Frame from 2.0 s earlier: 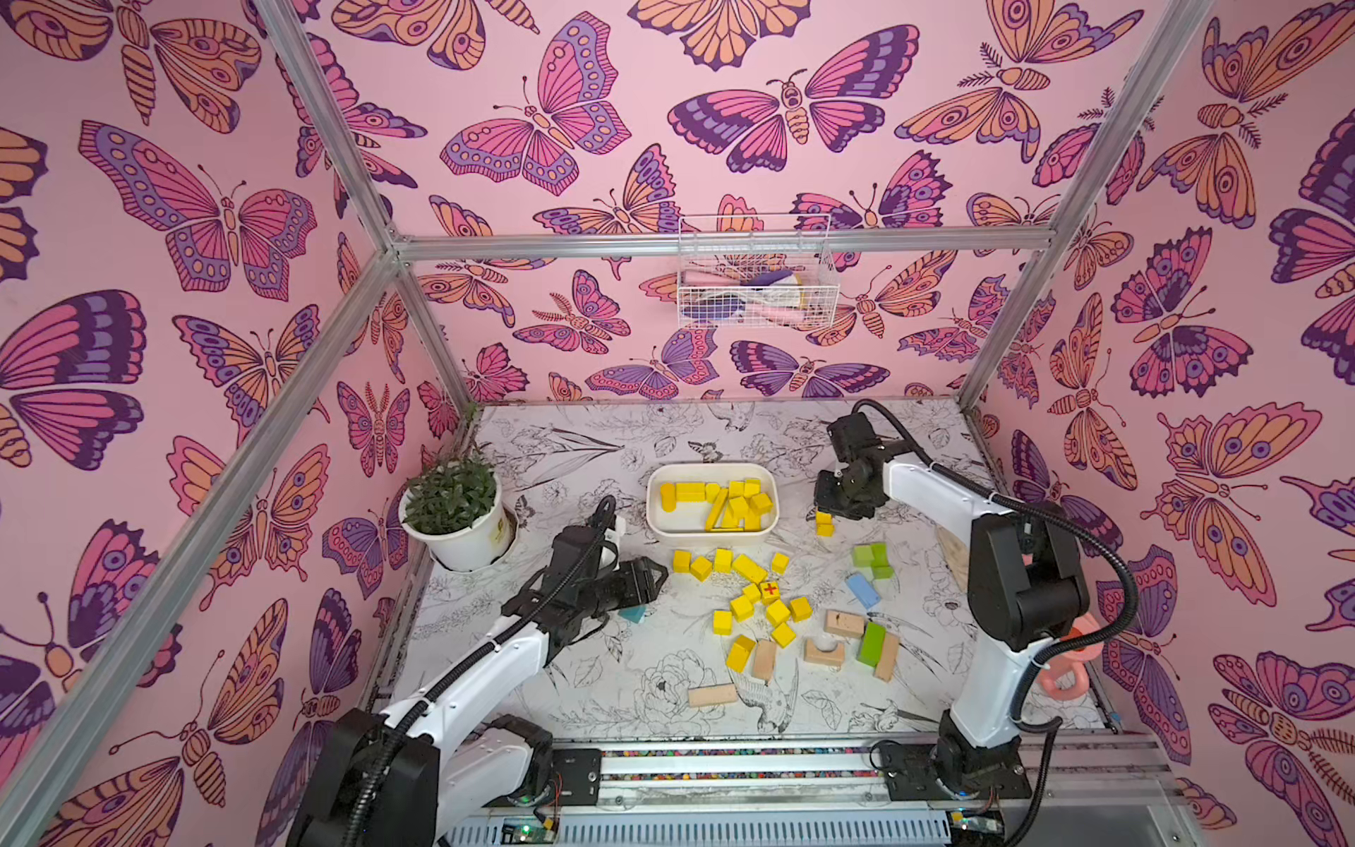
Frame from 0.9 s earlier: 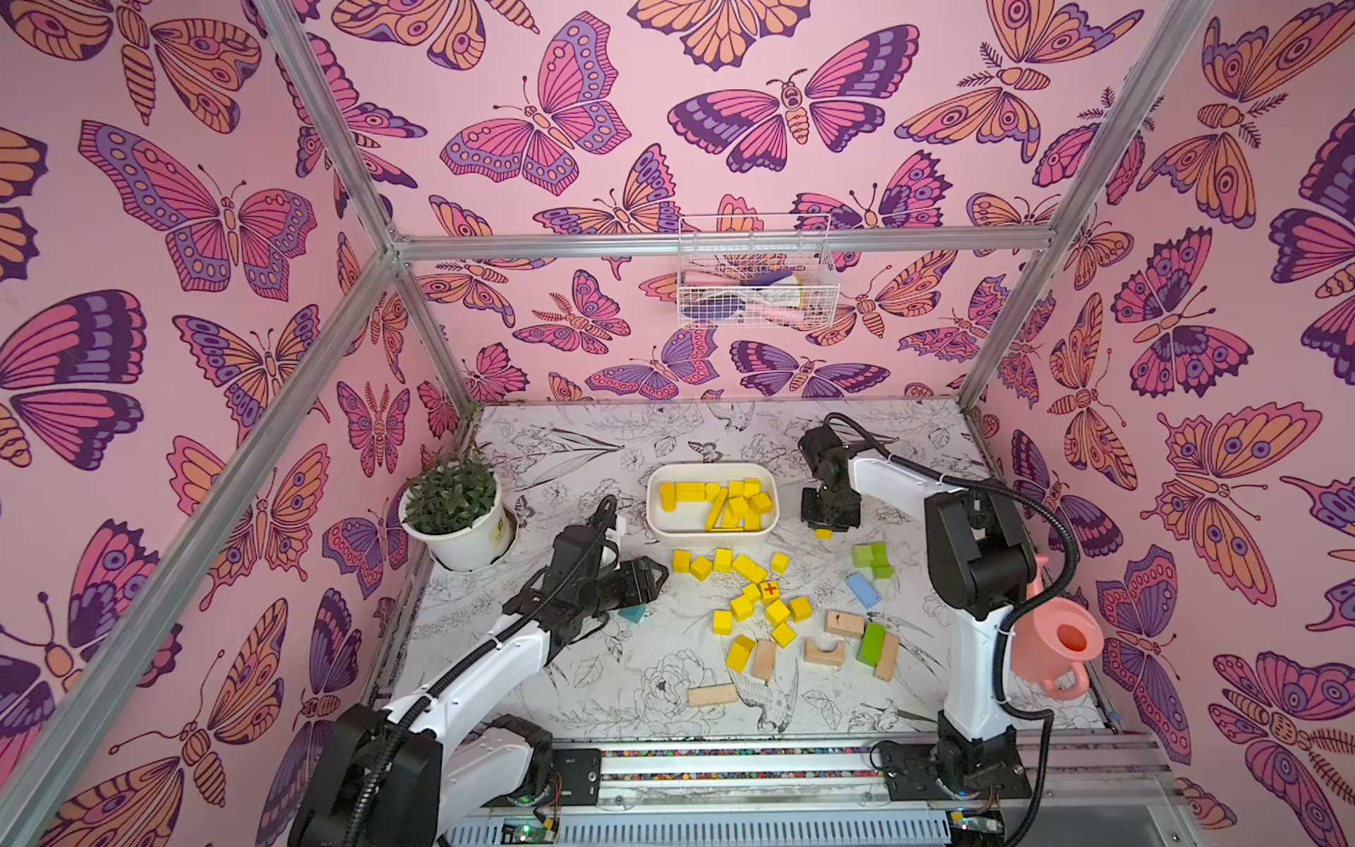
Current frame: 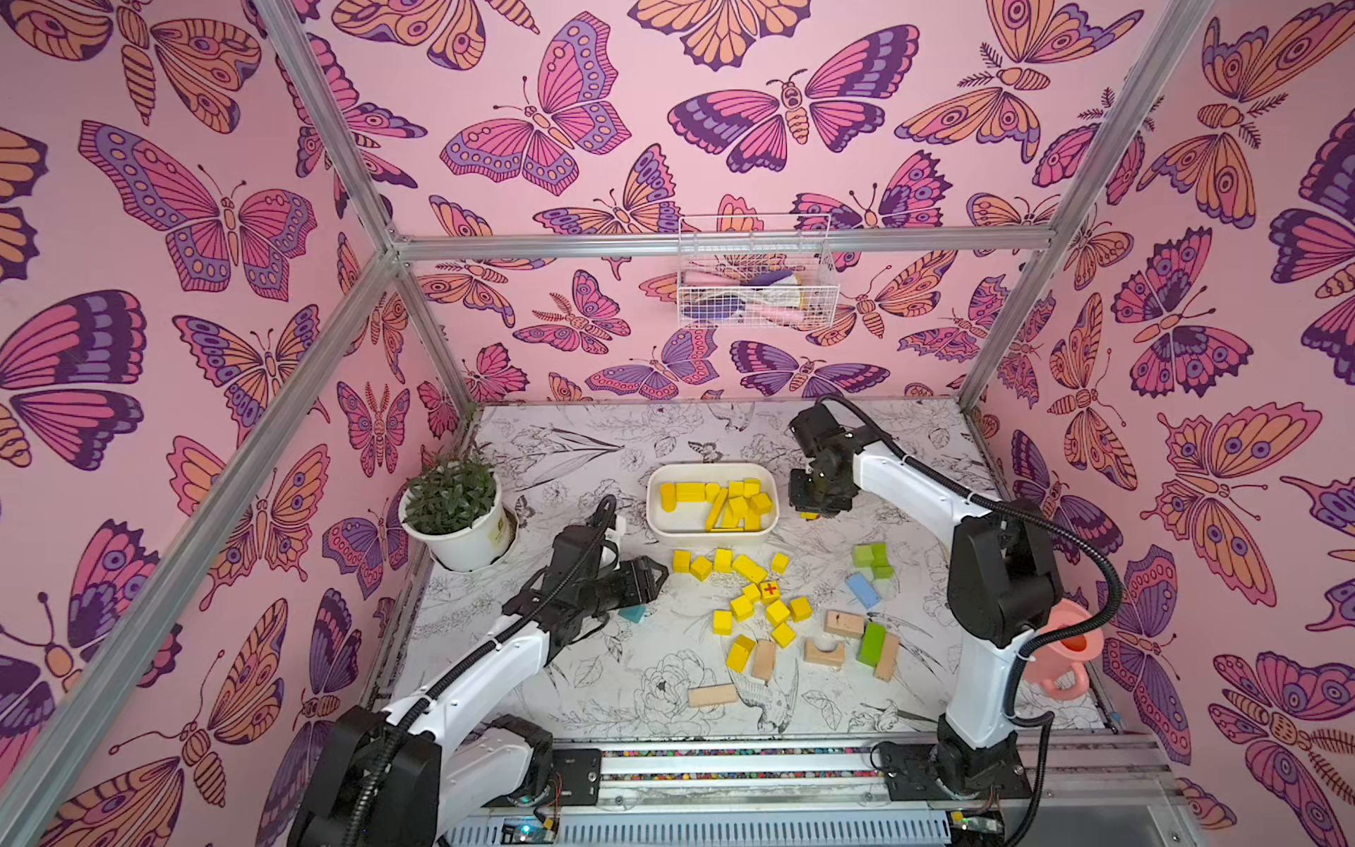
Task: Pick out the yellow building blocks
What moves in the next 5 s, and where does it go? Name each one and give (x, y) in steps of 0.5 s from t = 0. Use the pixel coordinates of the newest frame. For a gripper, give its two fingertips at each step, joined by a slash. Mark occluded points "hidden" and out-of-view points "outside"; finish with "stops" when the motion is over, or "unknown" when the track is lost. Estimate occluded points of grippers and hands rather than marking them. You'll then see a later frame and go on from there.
small yellow block: (811, 508) hidden hidden hidden hidden (701, 523) stops
robot's left gripper: (640, 577)/(667, 571) (638, 577)/(664, 571) (636, 579)/(663, 572) (636, 578)/(662, 571) (636, 579)/(661, 572) (633, 580)/(659, 572) (607, 593)/(636, 581) (610, 593)/(642, 579) (622, 581)/(653, 568) (628, 579)/(659, 567) (619, 586)/(651, 574)
robot's right gripper: (798, 506)/(812, 507) (731, 494)/(744, 494) (706, 508)/(719, 508) (700, 516)/(712, 516) (696, 517)/(713, 516) (704, 518)/(723, 517) (762, 553)/(783, 551) (814, 611)/(835, 611) (821, 604)/(842, 608) stops

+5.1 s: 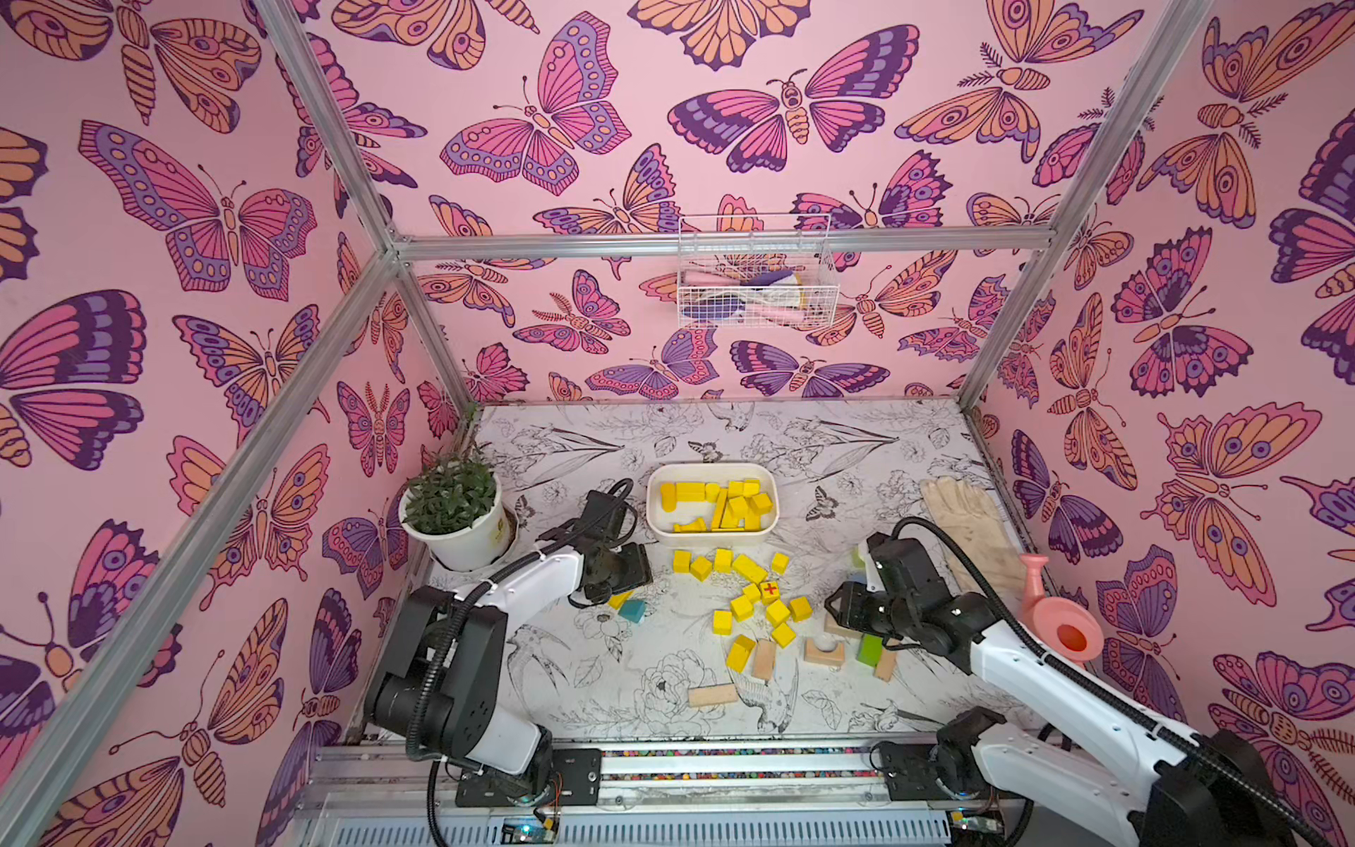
long yellow block: (629, 584) (629, 588) (630, 590) (631, 588) (633, 587) (635, 585) (637, 576) (647, 553) (661, 524) (672, 512) (677, 515)
robot's left gripper: (617, 586)/(650, 574) (607, 591)/(641, 579) (614, 598)/(647, 586) (624, 593)/(647, 585) (628, 592)/(645, 587) (630, 592)/(644, 587) (629, 586)/(644, 582) (650, 521)/(665, 519) (662, 508)/(676, 506) stops

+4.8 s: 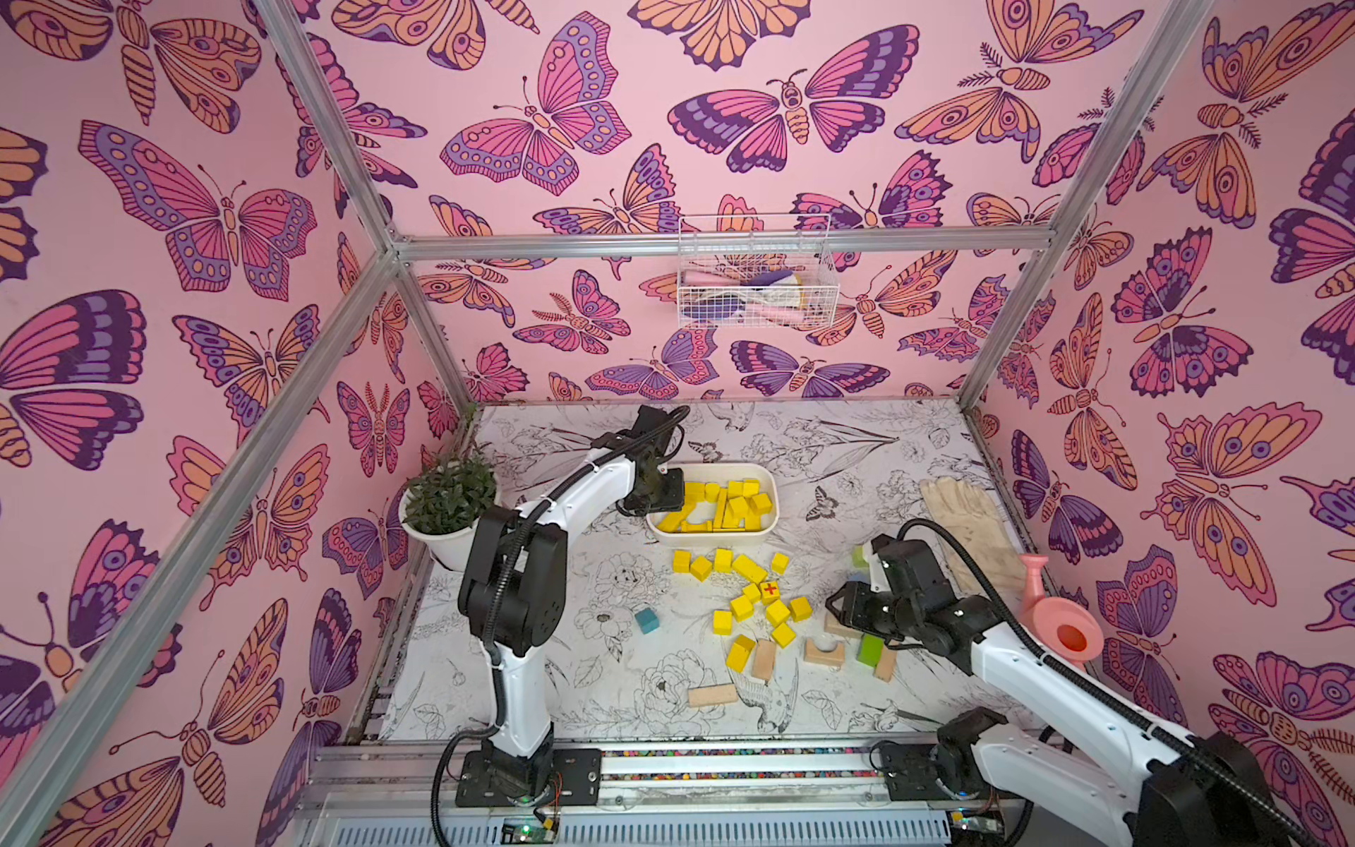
robot's left gripper: (662, 506)/(681, 504) (656, 518)/(676, 517) (652, 558)/(673, 557) (655, 568)/(681, 568) (662, 562)/(688, 561) (671, 560)/(696, 557) (671, 563)/(690, 560) (672, 562)/(686, 560) (666, 564)/(681, 563) (654, 575)/(670, 574) (658, 573)/(673, 573)

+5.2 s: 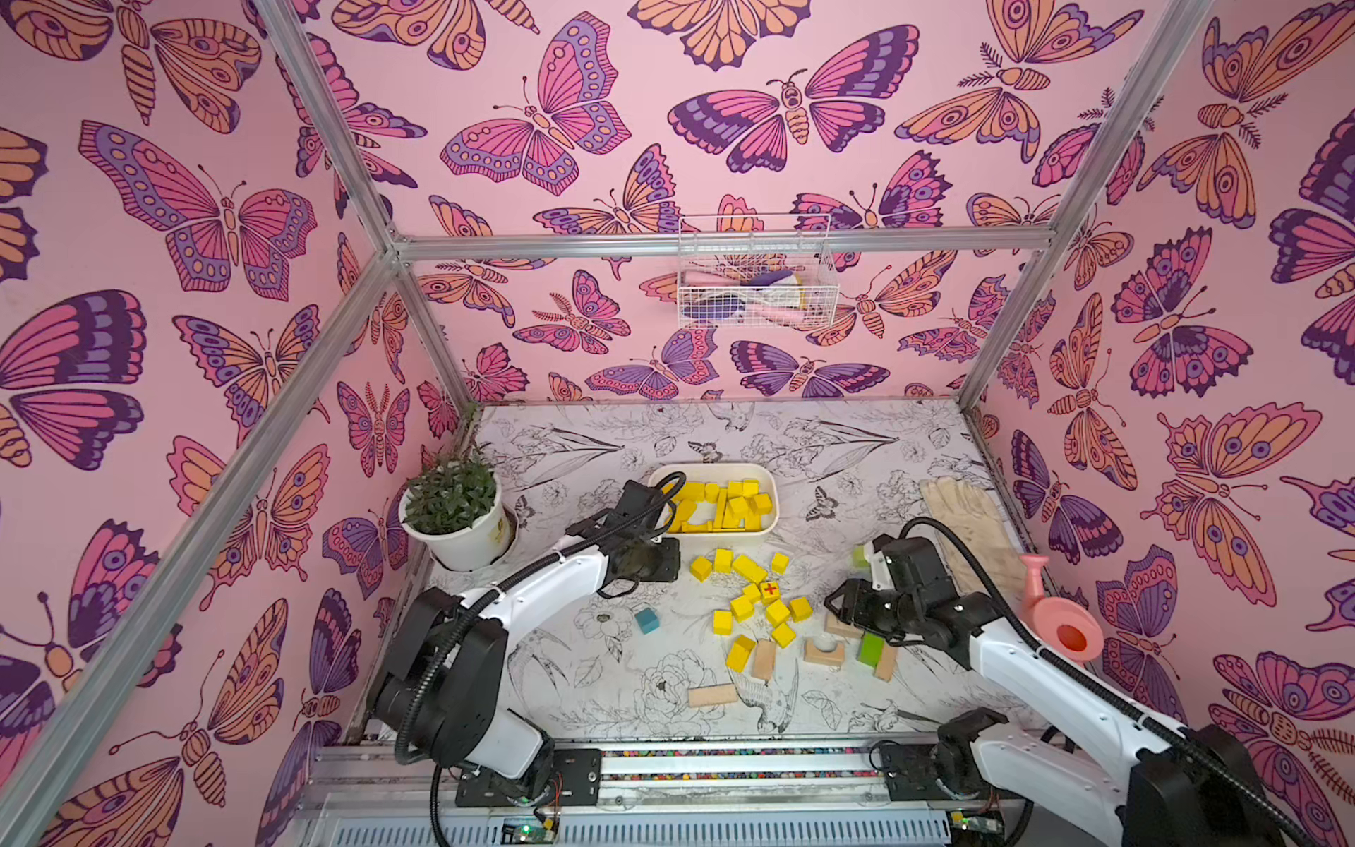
robot's left gripper: (664, 564)/(678, 565) (670, 512)/(684, 511) (685, 507)/(701, 505) (686, 499)/(705, 498) (681, 516)/(701, 516) (648, 561)/(669, 560) (645, 562)/(666, 562) stops
robot's right gripper: (825, 602)/(847, 611) (827, 604)/(848, 613) (826, 602)/(847, 612) (826, 603)/(846, 613) (826, 603)/(847, 613) (822, 607)/(843, 615) (770, 650)/(793, 653) (735, 641)/(759, 648) (726, 635)/(752, 646) (727, 642)/(754, 653) (728, 648)/(752, 657)

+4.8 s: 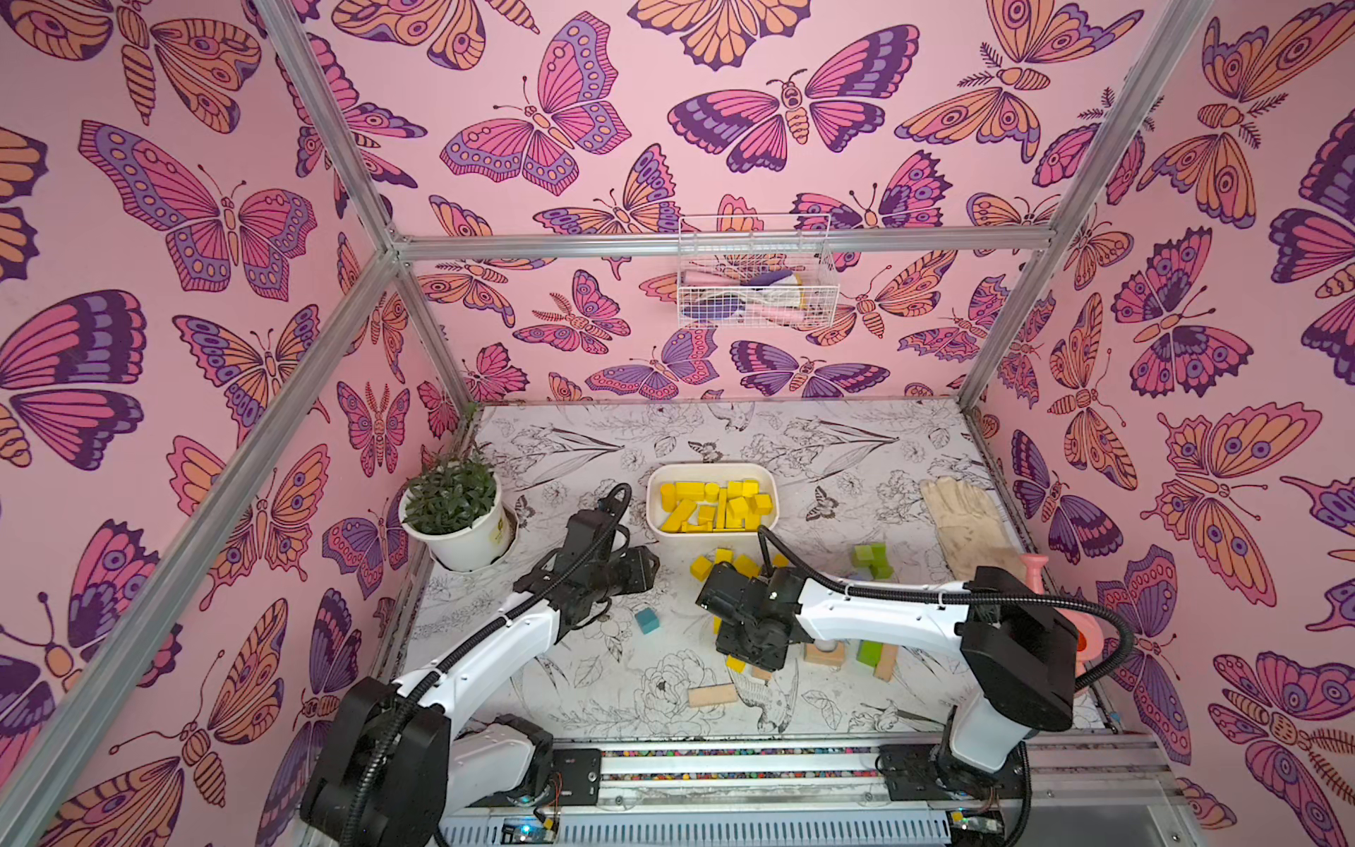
robot's right gripper: (727, 646)/(752, 656) (730, 650)/(750, 657) (731, 651)/(747, 657) (721, 650)/(737, 654) (719, 653)/(739, 656) (725, 652)/(742, 653) (728, 578)/(744, 578) (713, 511)/(729, 510) (700, 509)/(714, 508) stops

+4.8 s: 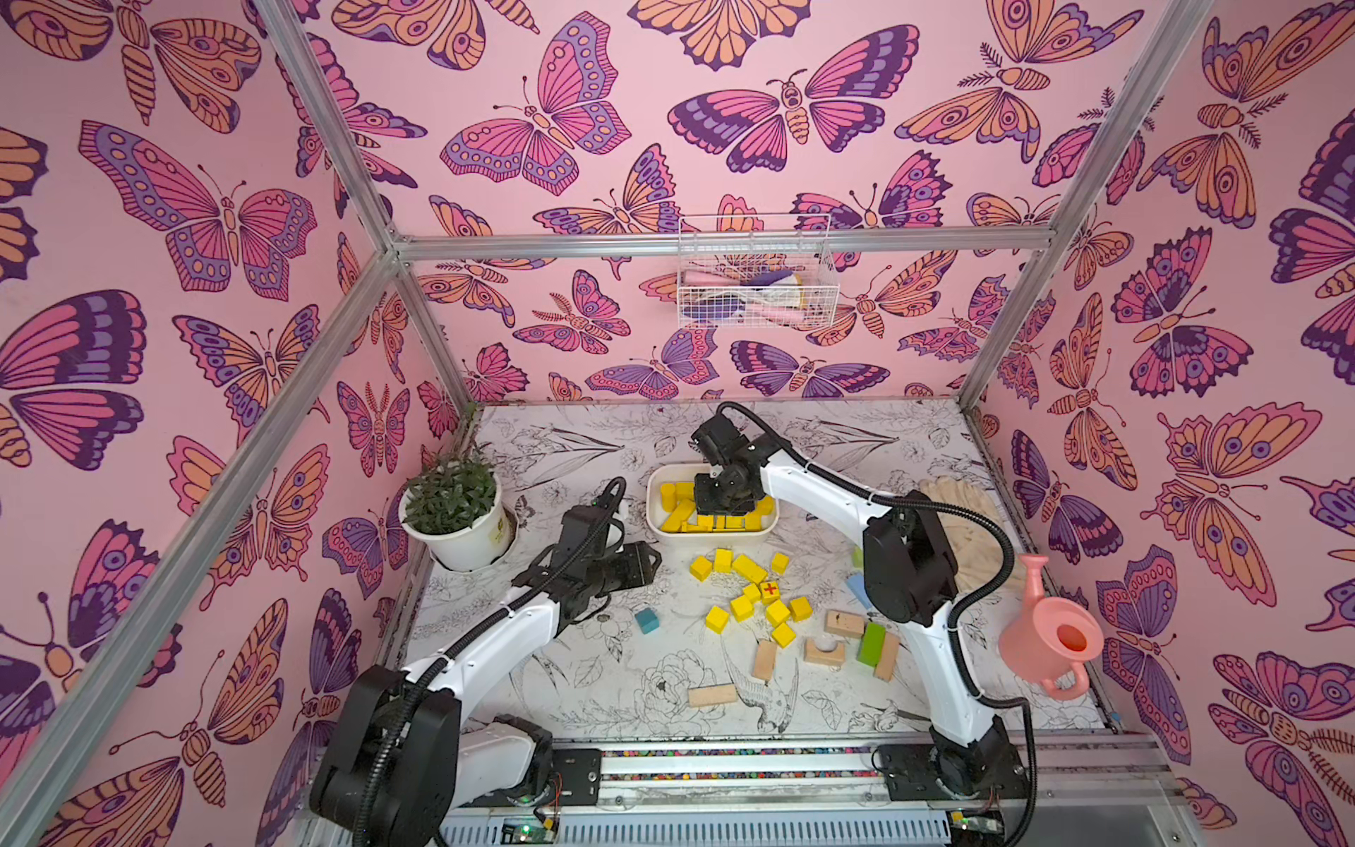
robot's left gripper: (641, 561)/(661, 558) (644, 565)/(671, 561) (677, 565)/(706, 568) (683, 566)/(713, 570) (688, 566)/(716, 570) (689, 565)/(717, 569) (693, 568)/(721, 572) stops
robot's right gripper: (697, 507)/(717, 508) (726, 514)/(747, 514) (831, 596)/(857, 600) (846, 609)/(874, 618) stops

